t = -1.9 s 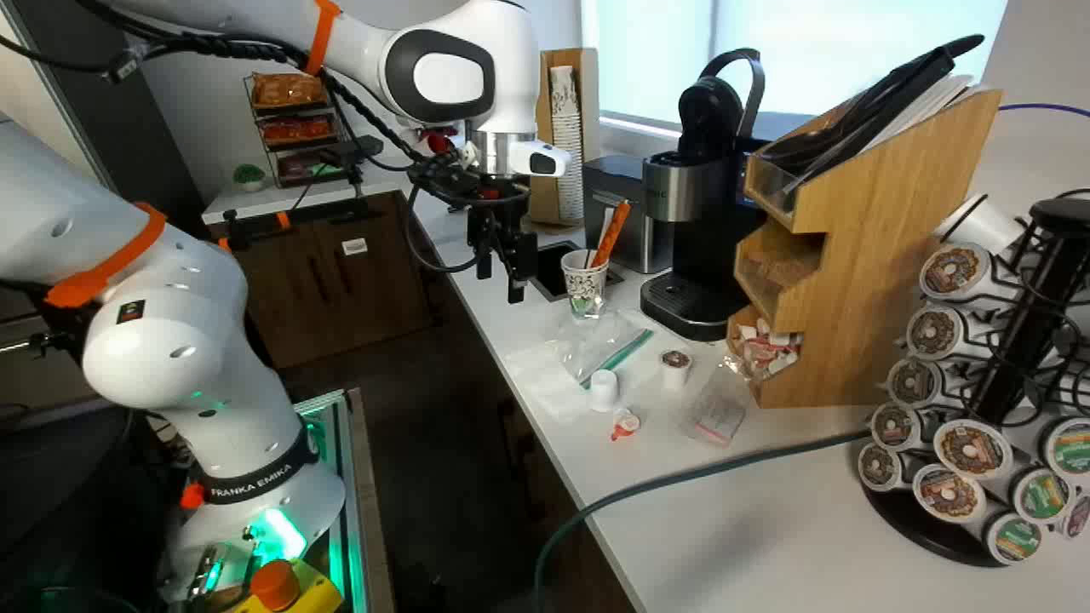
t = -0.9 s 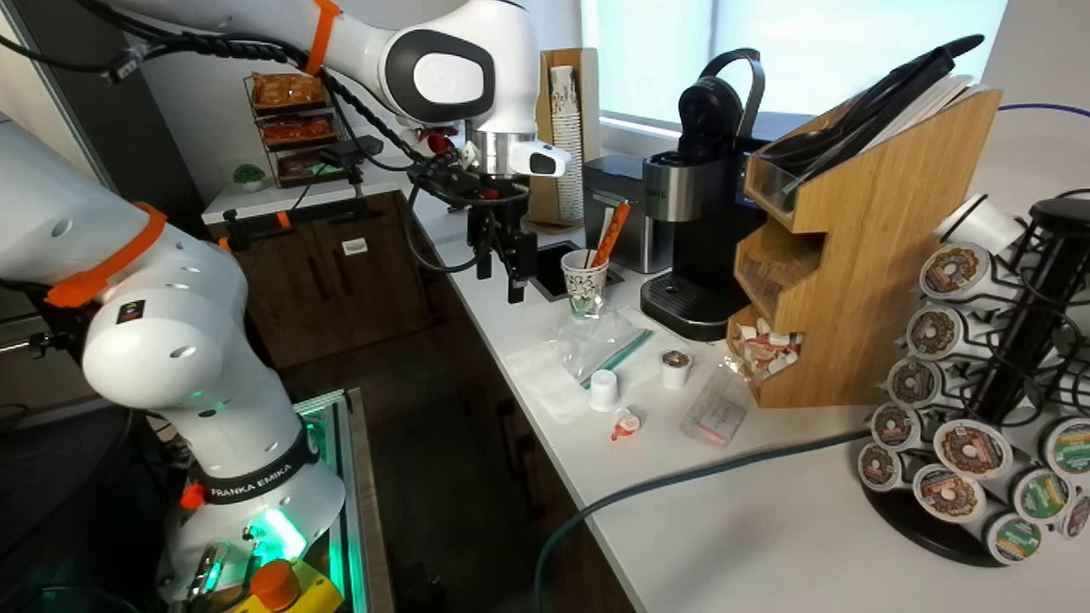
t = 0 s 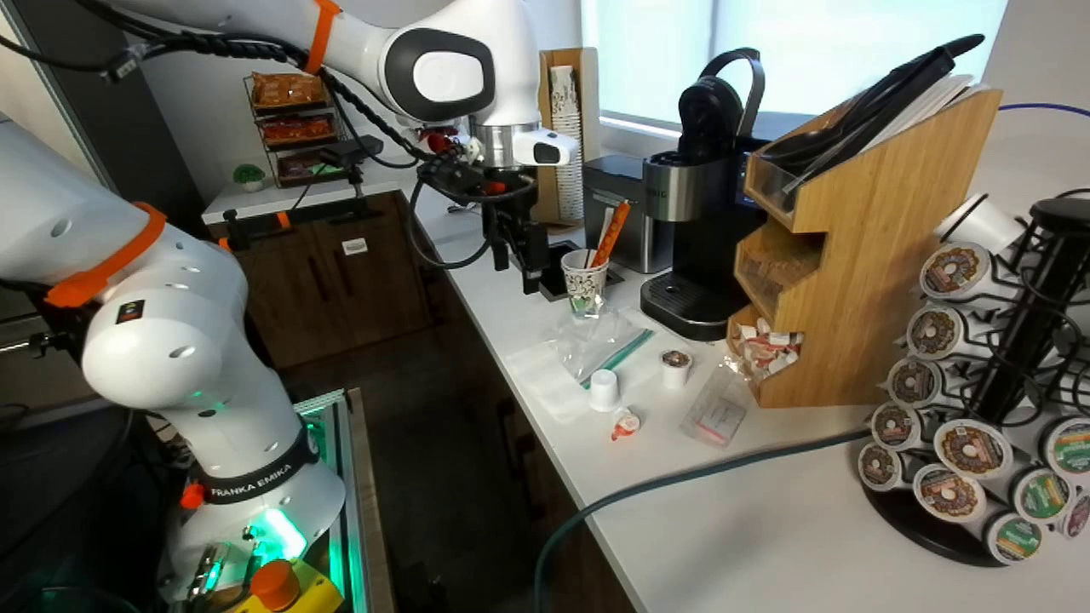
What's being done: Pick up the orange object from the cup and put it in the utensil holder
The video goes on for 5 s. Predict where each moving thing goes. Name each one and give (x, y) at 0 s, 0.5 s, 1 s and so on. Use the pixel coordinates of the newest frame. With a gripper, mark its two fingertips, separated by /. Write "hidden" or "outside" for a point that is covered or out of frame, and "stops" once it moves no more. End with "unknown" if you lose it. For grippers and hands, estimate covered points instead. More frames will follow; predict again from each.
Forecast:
long orange packet: (605, 250) (605, 250) (605, 250) (605, 250) (605, 250) (606, 250) (606, 250) (605, 250) (598, 244) (588, 236) (581, 229)
white straw: (598, 254) (598, 254) (598, 254) (598, 254) (598, 254) (598, 254) (598, 254) (597, 255) (588, 251) (575, 246) (566, 242)
gripper: (531, 293)/(503, 273) (578, 250)/(557, 230) (583, 245)/(567, 223) (631, 223)/(625, 201) (607, 226)/(605, 210) (618, 226)/(617, 212) (621, 225)/(620, 215) (624, 222)/(622, 217) (625, 220)/(624, 219) (610, 201)/(610, 200) (603, 193)/(603, 193)

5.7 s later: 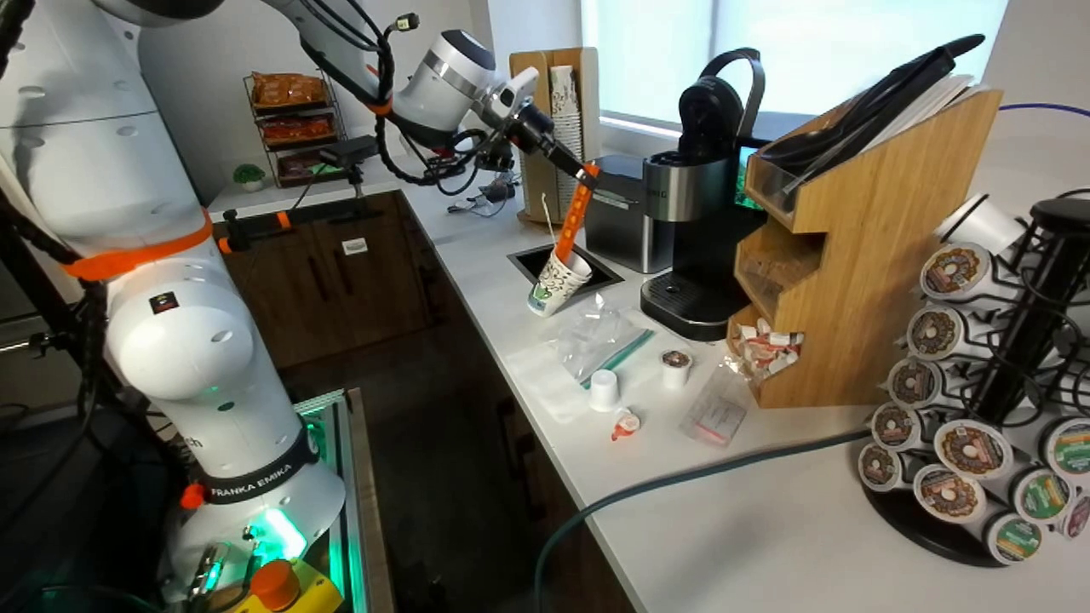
long orange packet: (572, 221) (562, 226) (553, 226) (553, 215) (558, 166) (563, 118) (573, 78) (594, 64) (615, 49) (661, 23) (686, 13)
patterned paper cup: (557, 283) (549, 281) (533, 279) stops
white straw: (554, 238) (541, 239) (513, 246) stops
gripper: (597, 185)/(598, 185) (587, 190)/(587, 190) (579, 188)/(579, 188) (576, 181)/(576, 181) (564, 111)/(565, 111) (566, 74)/(568, 74) outside outside outside outside outside

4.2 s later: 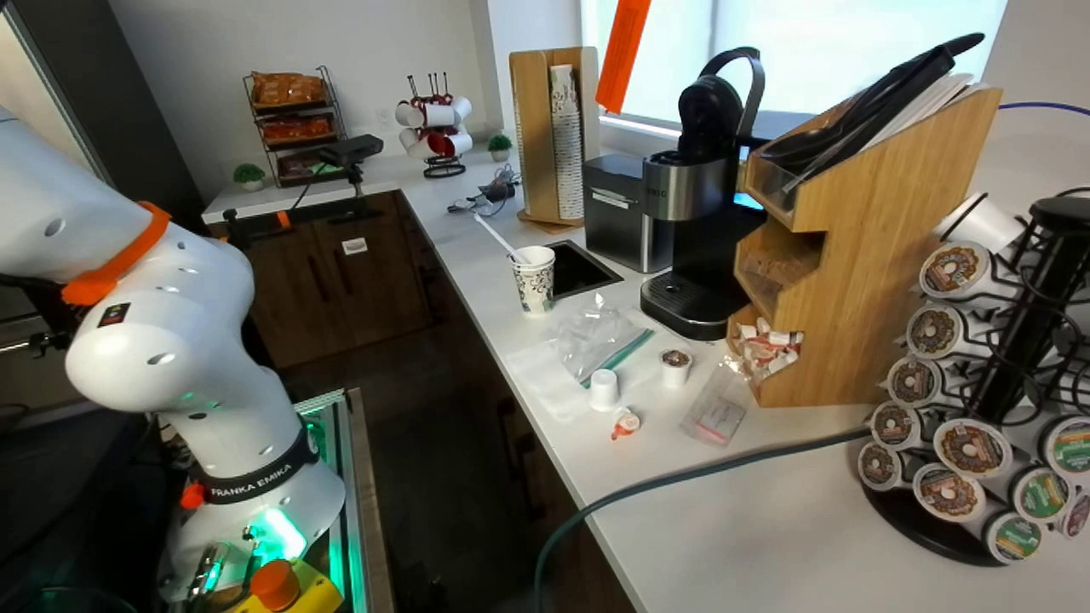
long orange packet: (627, 32) (680, 17) (690, 10) (722, 12) (754, 13) (785, 21) (818, 34) (856, 54) (874, 58) (880, 59) (901, 71)

